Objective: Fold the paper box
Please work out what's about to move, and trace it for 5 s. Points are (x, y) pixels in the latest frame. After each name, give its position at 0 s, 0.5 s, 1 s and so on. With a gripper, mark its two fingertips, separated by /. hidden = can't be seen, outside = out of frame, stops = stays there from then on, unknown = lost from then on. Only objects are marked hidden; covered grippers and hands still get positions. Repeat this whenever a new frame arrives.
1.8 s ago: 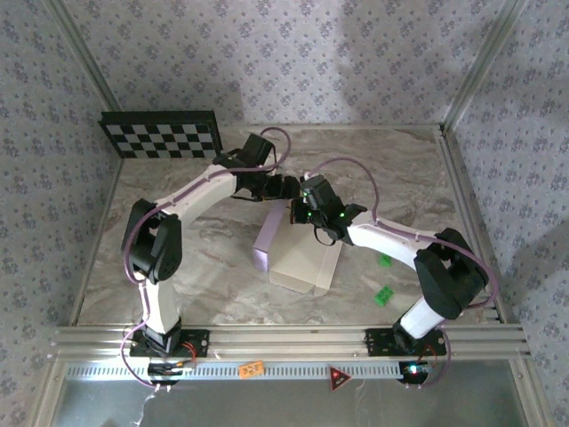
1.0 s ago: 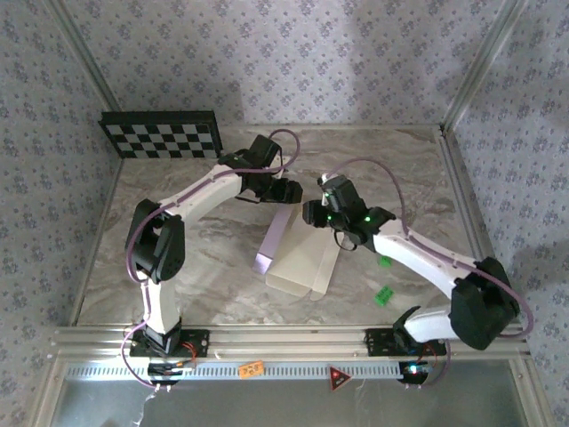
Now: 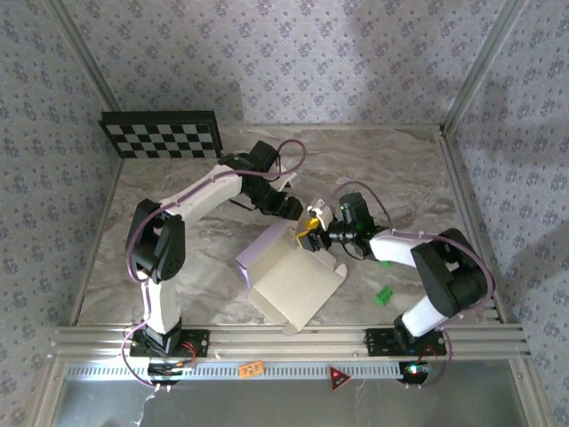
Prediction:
lavender paper box: (288, 273) (290, 271) (291, 268) (292, 265) (286, 257) (283, 251) stops
robot's left gripper: (285, 217)/(299, 219) (286, 217)/(301, 220) (286, 216)/(303, 218) (281, 217)/(300, 219) (268, 207)/(288, 212) (252, 210)/(274, 217) (252, 207)/(274, 215) (267, 186)/(288, 193) (283, 187)/(307, 194) (284, 192)/(305, 197) (285, 194)/(303, 199)
robot's right gripper: (297, 237)/(304, 226) (294, 231)/(297, 226) (298, 223)/(298, 223) (303, 220)/(303, 219) stops

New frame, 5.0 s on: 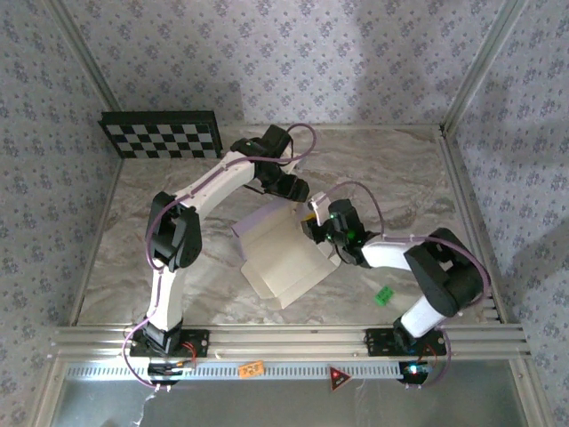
robot's left gripper: (285, 194)/(302, 199) (286, 200)/(302, 205) (285, 201)/(301, 205) (279, 203)/(299, 206) (269, 205)/(292, 205) (254, 203)/(274, 204) (267, 214)/(282, 214) (268, 212)/(281, 212) (268, 214)/(284, 215) (264, 208)/(284, 211) (260, 211)/(278, 216)
robot's right gripper: (303, 221)/(308, 218) (299, 216)/(305, 209) (294, 212)/(296, 210) (296, 204)/(296, 204) (297, 209)/(297, 209) (295, 212)/(295, 212) (289, 217)/(289, 217) (289, 214)/(289, 214) (289, 221)/(295, 218) (296, 222)/(306, 216) (320, 223)/(334, 222)

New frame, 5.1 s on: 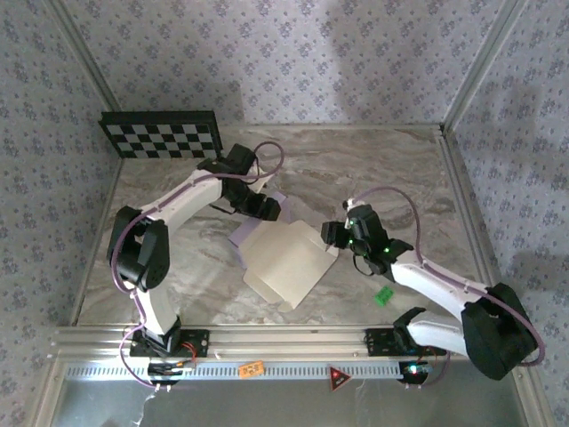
lavender paper box: (280, 252) (274, 240) (275, 236) (290, 230) (316, 227) (303, 242) (289, 234) stops
robot's left gripper: (258, 213)/(275, 217) (250, 211)/(263, 209) (250, 208)/(262, 204) (225, 187)/(243, 182) (209, 183)/(230, 179) (194, 187)/(218, 183) (191, 192)/(215, 188) (207, 197)/(230, 198) (217, 203)/(238, 206) (228, 208)/(247, 212) (236, 200)/(251, 205)
robot's right gripper: (324, 227)/(340, 228) (317, 248)/(333, 253) (312, 248)/(315, 250) (332, 225)/(332, 225) (337, 210)/(338, 210) (309, 211)/(309, 210) (291, 196)/(291, 194) (290, 196)/(293, 179) (329, 207)/(345, 193) (336, 213)/(351, 201) (329, 211)/(339, 203)

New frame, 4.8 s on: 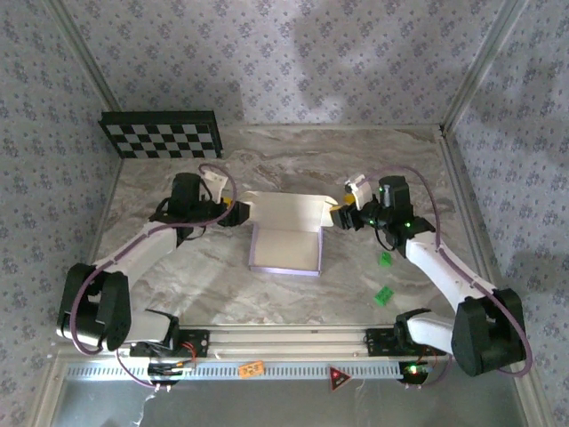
lavender paper box: (286, 232) (287, 231) (286, 230) (283, 229) (286, 223) (286, 212) (286, 200) (286, 205) (286, 214) (285, 219) (284, 218)
robot's left gripper: (233, 203)/(249, 208) (238, 201)/(249, 205) (242, 206)/(247, 208) (246, 208)/(249, 209) (248, 205)/(248, 205) (253, 191)/(253, 191) (252, 177)/(252, 177) (252, 188)/(253, 188) (254, 204)/(255, 204) (250, 217)/(254, 218) (233, 217)/(243, 220)
robot's right gripper: (331, 210)/(344, 200) (328, 209)/(335, 203) (329, 207)/(329, 207) (323, 207)/(323, 207) (323, 199)/(323, 199) (324, 189)/(325, 189) (318, 179)/(318, 179) (318, 187)/(319, 187) (320, 200)/(320, 200) (320, 211)/(320, 211) (318, 213)/(318, 213)

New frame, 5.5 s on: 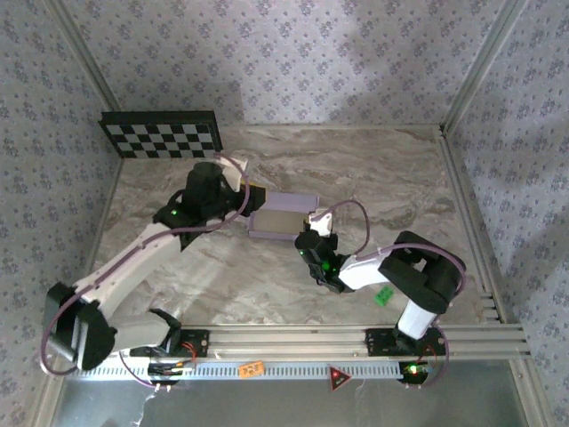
lavender paper box: (284, 216) (284, 216) (284, 216) (284, 216) (283, 217) (282, 219) (282, 219) (282, 220) (281, 230) (280, 256) (278, 261)
robot's left gripper: (255, 186)/(264, 190) (256, 197)/(265, 199) (254, 213)/(262, 215) (254, 220)/(262, 221) (254, 227)/(262, 228) (251, 214)/(261, 214) (246, 214)/(257, 214) (249, 222)/(258, 221) (250, 236)/(254, 236) (247, 273)/(252, 273) (238, 249)/(252, 251)
robot's right gripper: (312, 218)/(322, 218) (318, 223)/(332, 223) (317, 215)/(332, 215) (303, 214)/(314, 214) (299, 225)/(308, 225) (301, 223)/(312, 224) (312, 220)/(325, 222) (309, 224)/(315, 225) (313, 226)/(314, 226) (314, 254)/(315, 254) (306, 254)/(318, 251)

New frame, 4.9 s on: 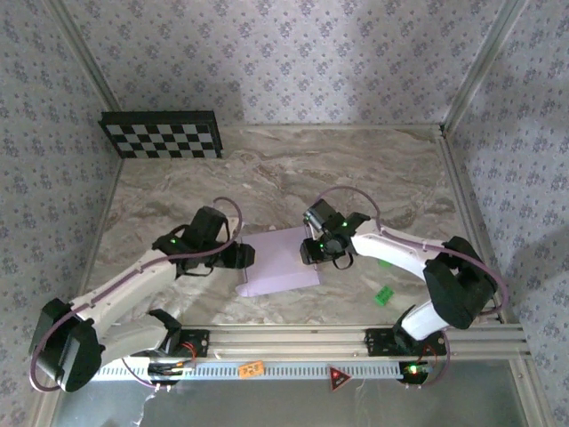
lavender paper box: (278, 261) (278, 261) (278, 261) (279, 263) (280, 264) (278, 263) (276, 256) (275, 247) (277, 243) (282, 238) (286, 234)
robot's left gripper: (240, 256)/(252, 257) (256, 226)/(270, 233) (268, 229)/(278, 234) (267, 233)/(273, 236) (266, 234)/(271, 236) (265, 233)/(270, 235) (265, 230)/(269, 231) (263, 229)/(266, 231) (262, 228)/(266, 230) (243, 193)/(252, 197) (232, 206)/(243, 210)
robot's right gripper: (306, 257)/(318, 255) (308, 243)/(321, 235) (318, 245)/(334, 232) (318, 245)/(333, 232) (314, 252)/(328, 237) (299, 280)/(305, 253) (295, 294)/(292, 261) (285, 265)/(282, 243) (286, 252)/(283, 238) (287, 238)/(286, 226) (293, 235)/(295, 222)

